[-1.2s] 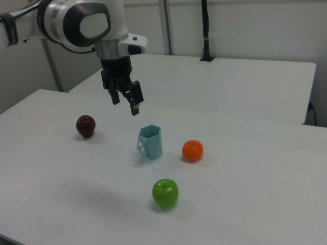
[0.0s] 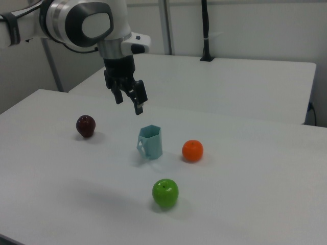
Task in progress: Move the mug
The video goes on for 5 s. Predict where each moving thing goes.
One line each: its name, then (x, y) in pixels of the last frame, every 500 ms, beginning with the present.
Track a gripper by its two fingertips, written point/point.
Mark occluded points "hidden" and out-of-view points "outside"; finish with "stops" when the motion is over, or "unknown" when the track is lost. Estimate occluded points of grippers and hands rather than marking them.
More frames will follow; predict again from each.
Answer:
light blue hexagonal mug: (150, 142) (150, 142) (150, 142) (150, 142) (150, 142) (150, 142) (150, 141) (151, 140) (144, 145) (131, 156) (119, 166)
gripper: (140, 113)/(122, 104) (144, 119)/(126, 109) (143, 134)/(125, 124) (143, 142)/(125, 134) (145, 148)/(128, 142) (146, 150)/(131, 144) (144, 152)/(137, 150) (144, 151)/(138, 150) (139, 143)/(134, 141) (122, 157)/(116, 155) (112, 175)/(106, 174)

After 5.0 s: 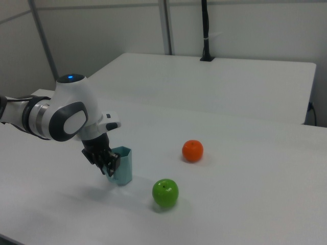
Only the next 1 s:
gripper: (112, 175)/(106, 174) (113, 175)/(101, 172) (115, 167)/(94, 161)

